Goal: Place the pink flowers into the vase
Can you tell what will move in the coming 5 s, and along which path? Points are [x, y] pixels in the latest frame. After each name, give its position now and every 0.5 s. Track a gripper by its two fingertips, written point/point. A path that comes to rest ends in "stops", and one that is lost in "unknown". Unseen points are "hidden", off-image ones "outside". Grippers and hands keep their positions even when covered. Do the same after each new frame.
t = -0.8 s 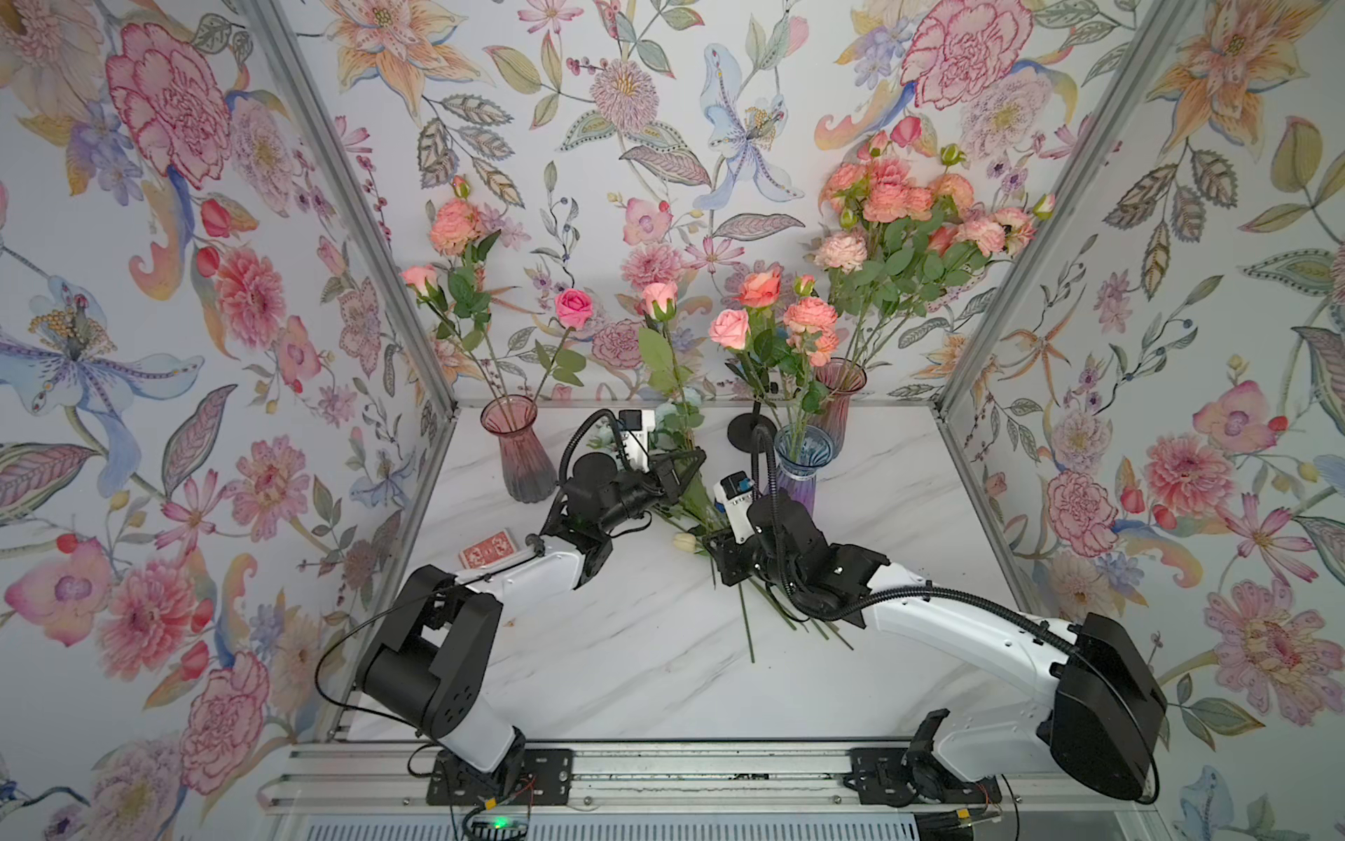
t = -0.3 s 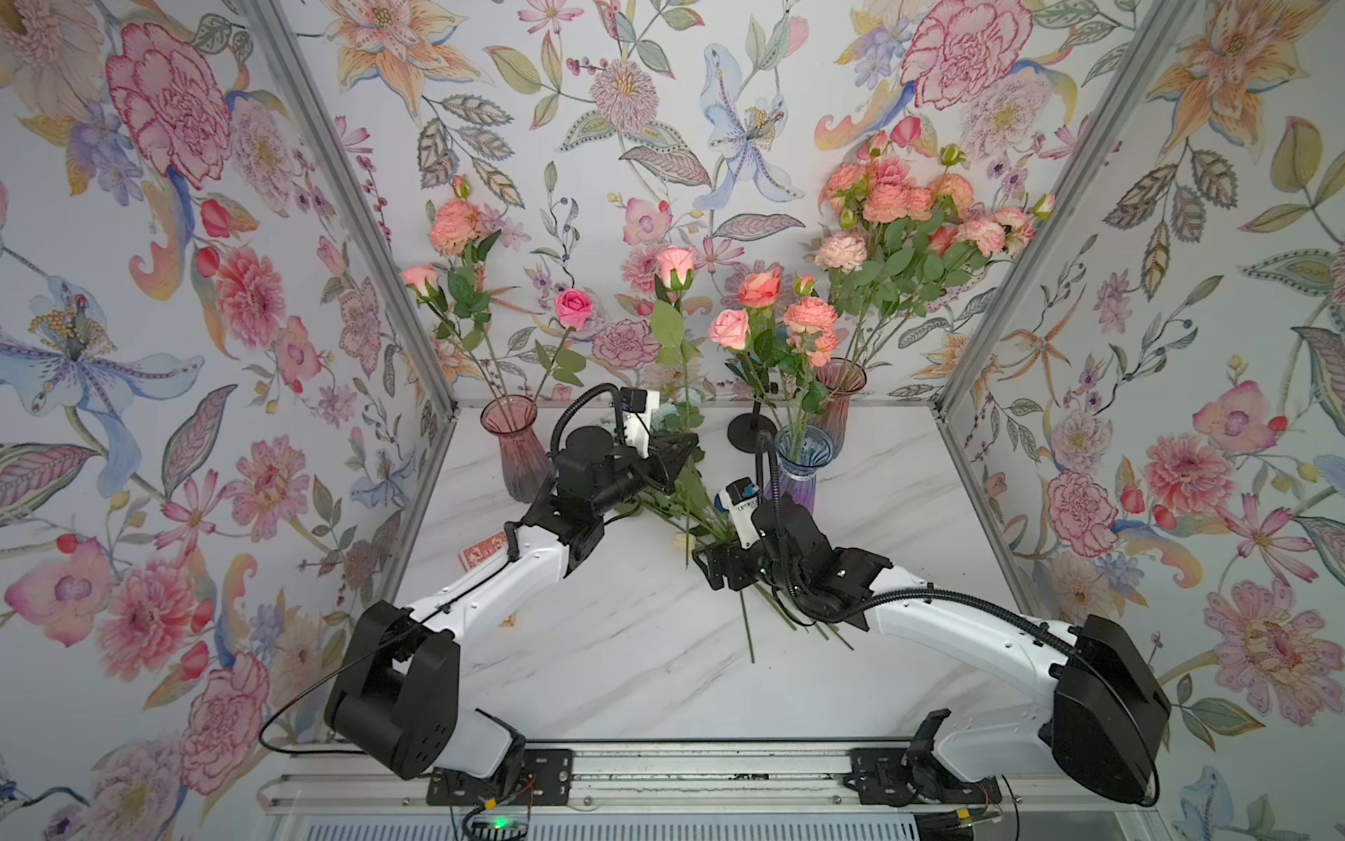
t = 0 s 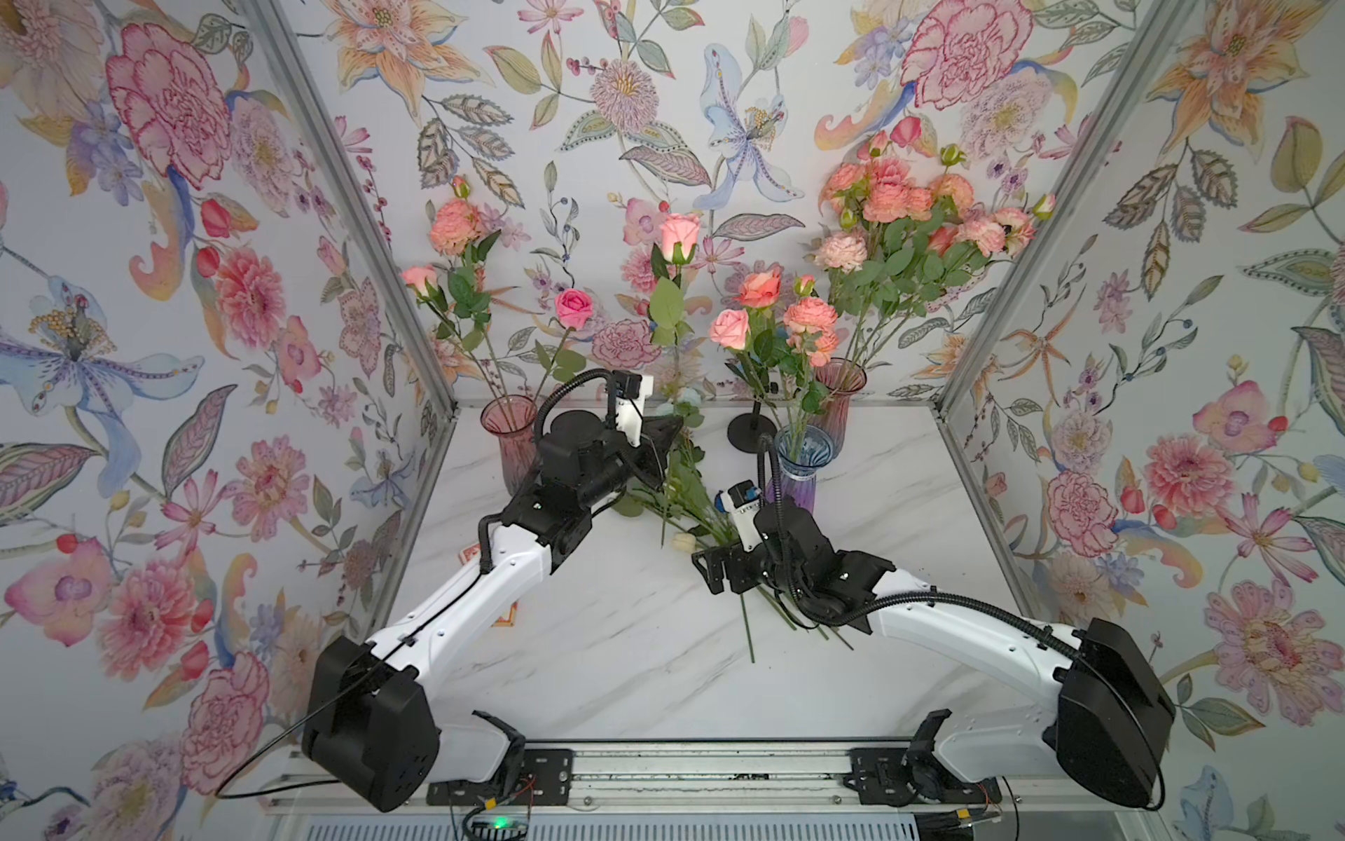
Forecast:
light pink long-stemmed rose: [670, 347] [526, 222] [384, 203] [374, 222] [388, 245] [417, 287] [428, 300] [433, 305] [435, 313] [436, 304] [433, 280]
peach peony sprig: [458, 284] [458, 284] [458, 284] [458, 284] [458, 284] [411, 316] [393, 324] [399, 318] [406, 313] stops
hot pink rose: [559, 353] [559, 353] [559, 353] [559, 353] [559, 353] [517, 333] [458, 326] [461, 322] [473, 322] [491, 324] [504, 326]
robot's left gripper: [682, 421]/[683, 421] [574, 344]/[574, 344] [440, 312]/[441, 312] [460, 324]/[461, 324] [466, 328]/[466, 328] [480, 353]/[480, 353] [492, 371]/[492, 370] [496, 378]/[497, 378] [498, 383]/[499, 383] [505, 381]/[506, 381] [500, 363]/[501, 363]
robot's right gripper: [694, 558]/[740, 539] [697, 563]/[743, 543] [698, 561]/[742, 542] [694, 551]/[733, 520] [686, 493]/[725, 462] [681, 485]/[719, 453] [673, 490]/[710, 458] [648, 516]/[683, 484] stops

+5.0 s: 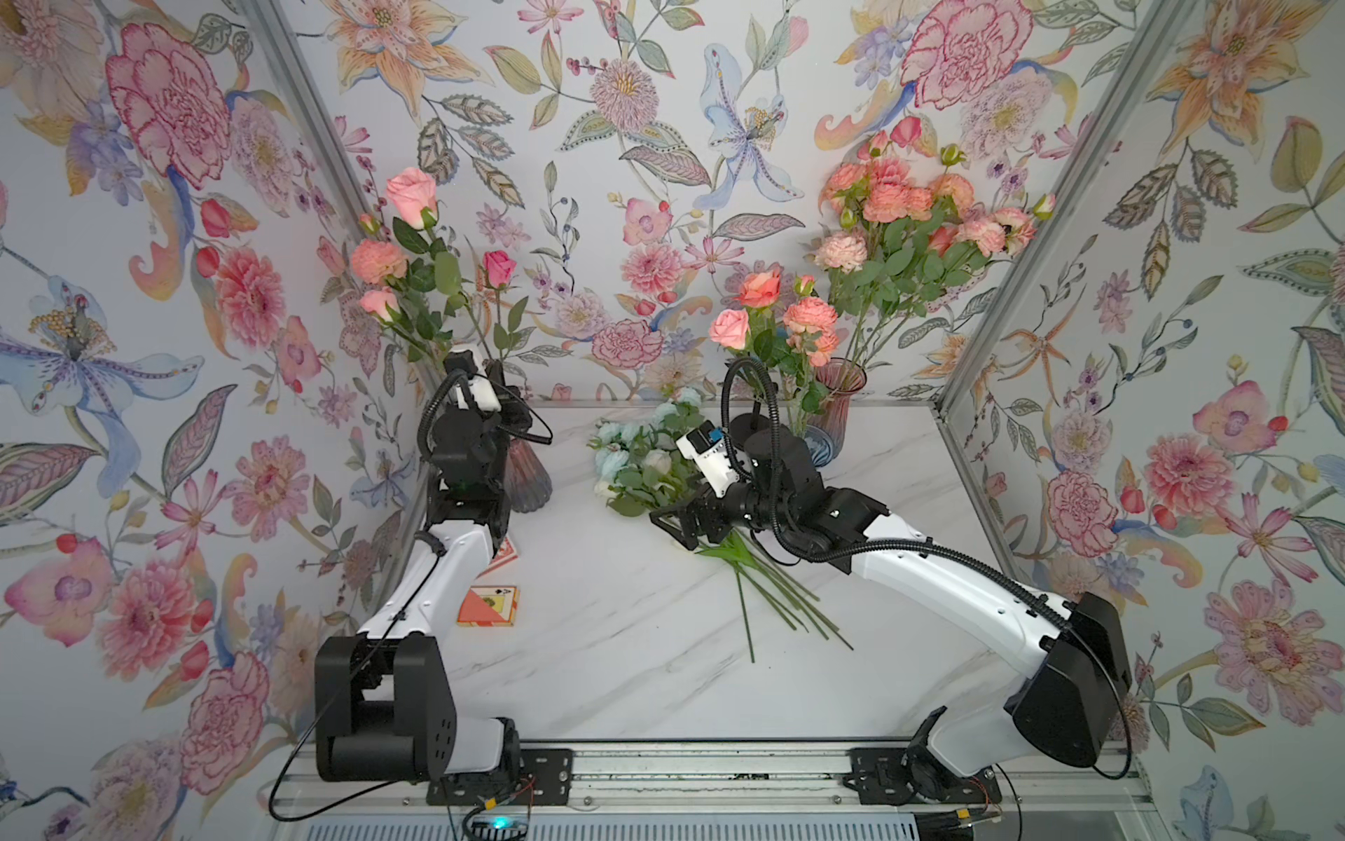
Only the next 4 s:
light pink long-stemmed rose: [433, 280] [403, 193] [437, 248] [445, 303] [452, 347] stops
robot's left gripper: [500, 363]/[501, 363] [470, 298]/[471, 298] [478, 335]/[479, 335] [490, 373]/[494, 372] [478, 389]/[506, 384] [454, 407]/[513, 396] [424, 459]/[487, 439] [409, 562]/[463, 527] [427, 559]/[480, 531]
robot's right gripper: [651, 517]/[687, 484] [652, 517]/[687, 484] [653, 514]/[688, 482] [652, 517]/[686, 486] [659, 519]/[693, 488] [674, 509]/[712, 477] [809, 460]/[873, 444] [893, 540]/[958, 549] [867, 536]/[924, 540]

